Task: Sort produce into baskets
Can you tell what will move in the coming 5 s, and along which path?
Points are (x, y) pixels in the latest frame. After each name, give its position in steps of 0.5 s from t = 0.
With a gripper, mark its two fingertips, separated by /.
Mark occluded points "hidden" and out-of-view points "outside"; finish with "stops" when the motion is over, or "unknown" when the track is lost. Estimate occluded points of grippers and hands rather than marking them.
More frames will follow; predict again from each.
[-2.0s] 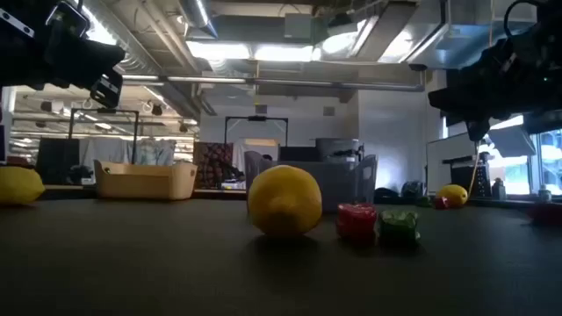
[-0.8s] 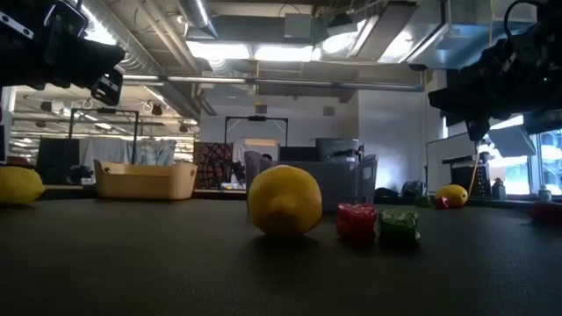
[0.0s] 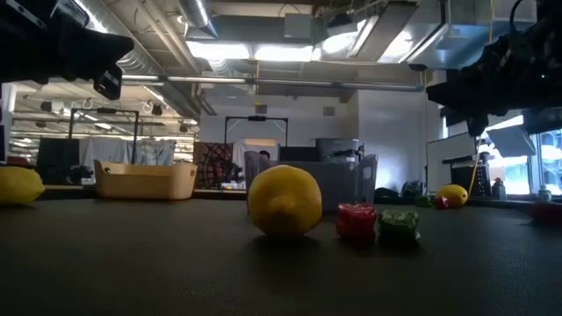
left gripper: (133, 41)/(132, 47) (146, 49)/(145, 55) (153, 58)/(152, 64) (154, 63)/(153, 68) (155, 64)/(154, 69) stops
right gripper: (427, 89)/(429, 98) (424, 92)/(426, 98) (424, 97)/(427, 102) (424, 104)/(426, 109) (423, 108)/(425, 113) (425, 102)/(427, 106) (425, 120)/(428, 122) (429, 155)/(441, 154) (430, 177)/(450, 173) (428, 194)/(450, 186) (426, 206)/(447, 197)

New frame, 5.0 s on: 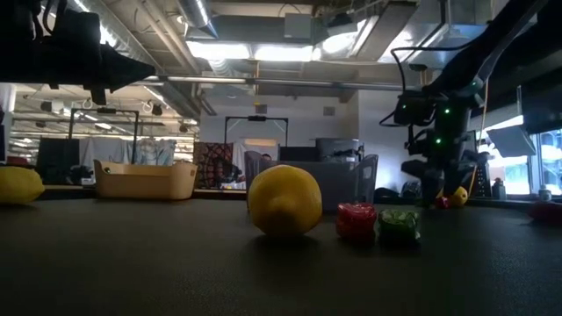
red wrapped candy: (442, 203) (437, 203) (427, 193) (385, 164) (354, 139) (339, 126) hidden hidden hidden hidden hidden
right gripper: (426, 206)/(447, 197) (429, 208)/(443, 198) (421, 197)/(432, 190) (380, 166)/(391, 165) (346, 138)/(357, 143) (326, 128)/(338, 139) (325, 144)/(338, 152) (339, 143)/(348, 148) (373, 138)/(377, 140) (397, 150)/(400, 151) (408, 156)/(411, 156)

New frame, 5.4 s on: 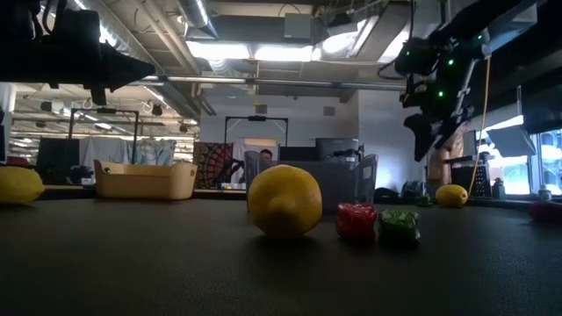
yellow lemon: (451, 196) (451, 196) (451, 196) (451, 196) (451, 196) (451, 196) (425, 169) (399, 143) (351, 112) (322, 82) (309, 60)
left gripper: (155, 66)/(154, 71) (155, 66)/(154, 71) (155, 66)/(154, 71) (155, 67)/(154, 72) (155, 68)/(154, 73) (155, 69)/(155, 75) (156, 67)/(154, 77) (156, 64)/(154, 79) (158, 59)/(156, 81) (174, 47)/(171, 70) (206, 40)/(202, 63)
right gripper: (416, 161)/(420, 161) (435, 183)/(450, 175) (437, 197)/(456, 187) (436, 203)/(458, 190) (440, 205)/(457, 191) (444, 206)/(456, 191) (418, 176)/(431, 163) (391, 146)/(407, 135) (343, 109)/(359, 107) (314, 74)/(329, 80) (302, 49)/(315, 60)

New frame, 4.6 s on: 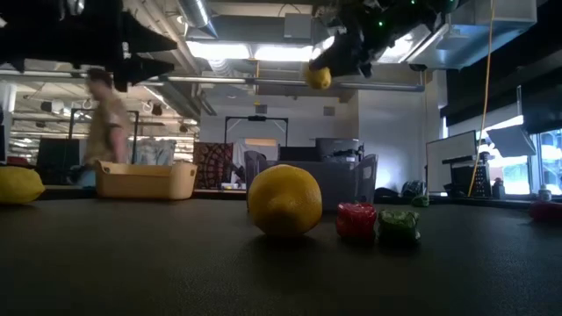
yellow lemon: (317, 76) (307, 55) (290, 49) (273, 46) (270, 39) (270, 39) (269, 44) (252, 67) (217, 106) (189, 130) (168, 149)
left gripper: (177, 45)/(175, 67) (213, 39)/(209, 62) (239, 22)/(237, 48) (267, 16)/(262, 43) (277, 17)/(268, 43) (279, 19)/(270, 41) (279, 25)/(269, 45) (263, 51)/(250, 66) (231, 97)/(213, 102) (203, 124)/(183, 124) (180, 146)/(161, 142)
right gripper: (309, 67)/(324, 75) (301, 44)/(313, 57) (284, 38)/(297, 52) (268, 33)/(282, 49) (265, 25)/(279, 44) (265, 22)/(279, 44) (290, 31)/(301, 54) (330, 67)/(337, 78) (349, 92)/(359, 98) stops

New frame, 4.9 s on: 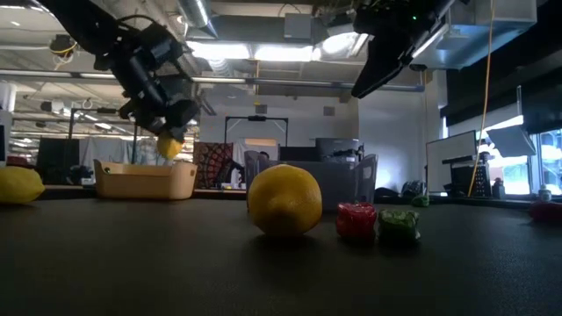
yellow lemon: (169, 146) (164, 161) (160, 176) hidden hidden hidden hidden hidden hidden hidden hidden
left gripper: (182, 142)/(162, 139) (175, 159)/(157, 155) (170, 172)/(154, 169) (172, 171)/(159, 171) (193, 144)/(179, 143) (178, 135)/(175, 132) (141, 136)/(146, 132) (89, 155)/(96, 151) (44, 178)/(55, 173) (19, 186)/(32, 180) (4, 195)/(18, 187)

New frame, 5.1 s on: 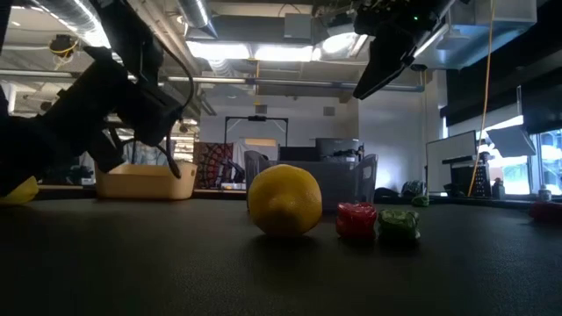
yellow lemon: (13, 186) (35, 174) (92, 150) (151, 132) (163, 140) (162, 160) (160, 173) hidden hidden hidden hidden
left gripper: (1, 197)/(15, 189) (28, 182)/(38, 176) (94, 154)/(96, 149) (159, 134)/(148, 131) (172, 142)/(156, 136) (171, 159)/(154, 154) (170, 172)/(153, 166) (176, 164)/(160, 159) (205, 117)/(194, 120) (230, 79)/(224, 94) (239, 68)/(234, 89)

